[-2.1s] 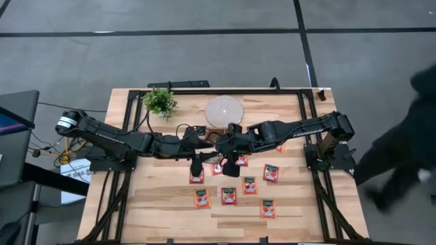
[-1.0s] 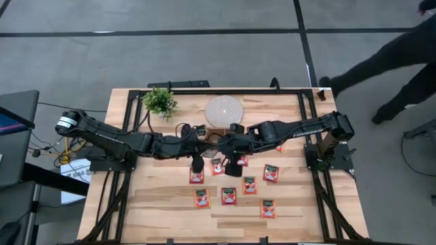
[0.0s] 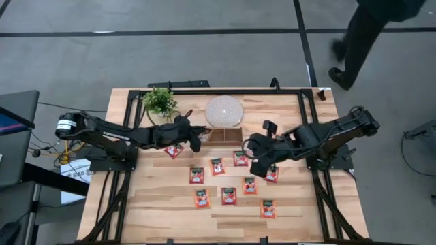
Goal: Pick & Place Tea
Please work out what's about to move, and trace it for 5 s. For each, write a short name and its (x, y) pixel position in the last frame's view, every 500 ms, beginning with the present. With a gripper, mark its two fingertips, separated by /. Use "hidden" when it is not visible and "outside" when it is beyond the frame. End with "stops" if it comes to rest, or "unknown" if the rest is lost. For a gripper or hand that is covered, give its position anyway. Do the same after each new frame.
robot's left gripper: (205, 128)/(205, 128) (199, 123)/(199, 123) (197, 121)/(197, 121) (200, 124)/(200, 124) (201, 124)/(201, 124) (202, 124)/(202, 124) (198, 124)/(198, 124) (195, 123)/(195, 123) (199, 125)/(199, 125) stops
robot's right gripper: (248, 147)/(248, 147) (260, 139)/(260, 139) (257, 141)/(257, 141) stops

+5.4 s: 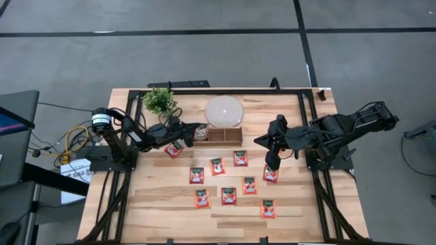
robot's left gripper: (200, 124)/(200, 124) (200, 125)/(200, 125) (200, 124)/(200, 124) (199, 122)/(200, 124) (200, 120)/(201, 123) (211, 120)/(213, 122) (207, 122)/(209, 124) (205, 125)/(208, 128) (203, 126)/(205, 128) stops

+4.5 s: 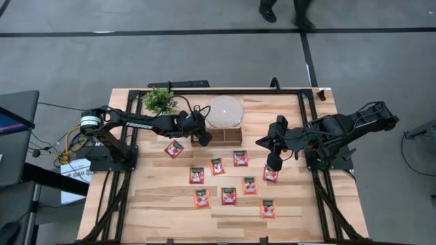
robot's left gripper: (202, 126)/(205, 128) (201, 125)/(204, 127) (218, 130)/(220, 133) (209, 132)/(211, 135) (206, 126)/(208, 129) (190, 119)/(193, 122) (168, 121)/(171, 123) (164, 118)/(168, 120) (164, 117)/(168, 119) (166, 118)/(169, 120) (186, 121)/(188, 125)
robot's right gripper: (256, 143)/(256, 143) (256, 143)/(256, 143) (256, 143)/(256, 143) (256, 143)/(256, 143) (256, 143)/(256, 143) (250, 142)/(250, 142) (219, 135)/(219, 135) (209, 132)/(209, 132) (211, 129)/(211, 129) (208, 129)/(208, 129) (206, 127)/(206, 127)

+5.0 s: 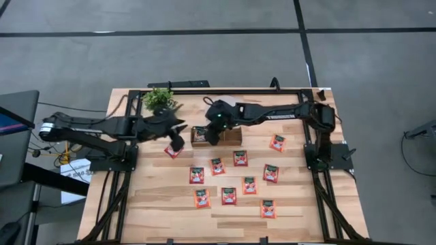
robot's left gripper: (186, 121)/(188, 125) (197, 118)/(199, 121) (196, 117)/(199, 121) (196, 122)/(199, 129) (201, 124)/(202, 131) (199, 124)/(201, 132) (199, 125)/(200, 133) (198, 126)/(200, 133) (199, 128)/(199, 131) stops
robot's right gripper: (206, 127)/(206, 127) (220, 116)/(220, 116) (221, 114)/(221, 114) (221, 114)/(221, 114) (221, 114)/(221, 114) (221, 114)/(221, 114) (222, 112)/(222, 112) (221, 107)/(221, 107) stops

